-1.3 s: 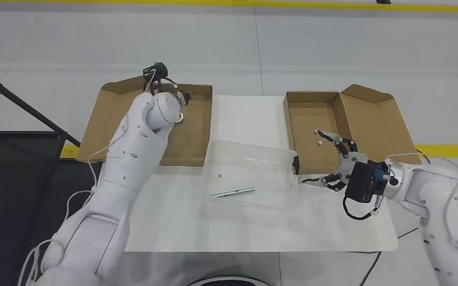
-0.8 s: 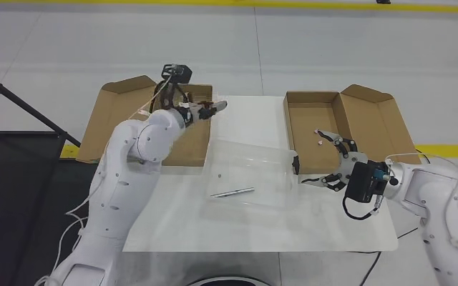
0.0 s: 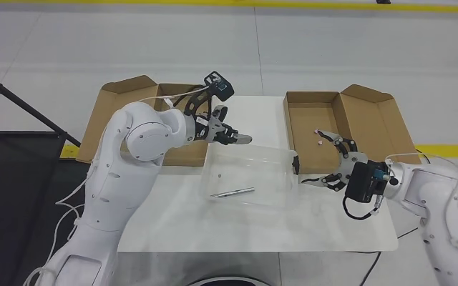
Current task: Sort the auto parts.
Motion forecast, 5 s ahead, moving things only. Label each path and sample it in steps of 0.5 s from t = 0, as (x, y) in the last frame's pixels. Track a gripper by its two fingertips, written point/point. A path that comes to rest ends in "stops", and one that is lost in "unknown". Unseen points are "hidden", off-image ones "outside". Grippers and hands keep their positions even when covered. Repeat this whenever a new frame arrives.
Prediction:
silver metal rod: (233, 192) (233, 192) (233, 192) (233, 192) (233, 192) (233, 192) (233, 192) (233, 188) (238, 178) (250, 164) (263, 150)
robot's left gripper: (222, 112)/(252, 142) (231, 130)/(254, 169) (233, 151)/(251, 191) (228, 156)/(246, 193) (232, 177)/(241, 196) (231, 184)/(239, 199) (231, 185)/(237, 199) (233, 187)/(234, 189) (238, 176)/(239, 179) (241, 167)/(243, 170) (264, 148)/(266, 151)

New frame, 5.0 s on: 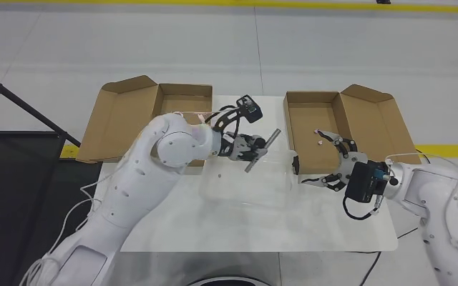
silver metal rod: (263, 150) (237, 136) (212, 122) (189, 113) (180, 124) (183, 137) (186, 143) (182, 142) stops
robot's left gripper: (264, 148)/(266, 151) (258, 129)/(260, 131) (202, 107)/(205, 109) (192, 110)/(195, 112) (179, 119)/(181, 121) (184, 134)/(186, 135) (178, 131)/(193, 141) (167, 114)/(201, 132) (146, 113)/(190, 122) (135, 122)/(180, 126) unknown
robot's right gripper: (302, 183)/(320, 127) (302, 183)/(320, 127) (302, 183)/(320, 127) (302, 183)/(320, 127) (302, 183)/(320, 127) (302, 183)/(320, 127) (302, 183)/(320, 127) (302, 175)/(327, 119) (328, 154)/(368, 114) (344, 147)/(390, 117) unknown

